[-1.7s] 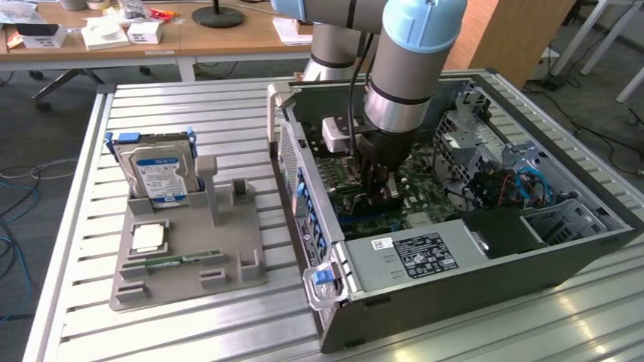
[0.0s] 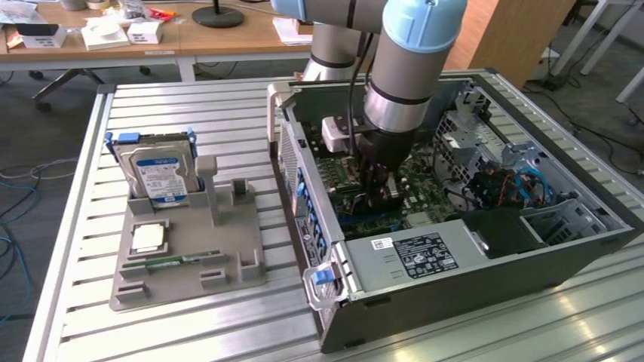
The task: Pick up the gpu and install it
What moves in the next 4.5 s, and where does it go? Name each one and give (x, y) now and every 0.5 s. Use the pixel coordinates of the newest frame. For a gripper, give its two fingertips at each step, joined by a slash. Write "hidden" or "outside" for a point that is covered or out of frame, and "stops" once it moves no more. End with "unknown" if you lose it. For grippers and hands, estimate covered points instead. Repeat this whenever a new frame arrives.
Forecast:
gripper: (365, 197)/(370, 208) (366, 192)/(371, 204) (368, 185)/(373, 197) (370, 177)/(376, 188) (373, 168)/(378, 180) (375, 160)/(381, 172) (376, 156)/(382, 168) stops

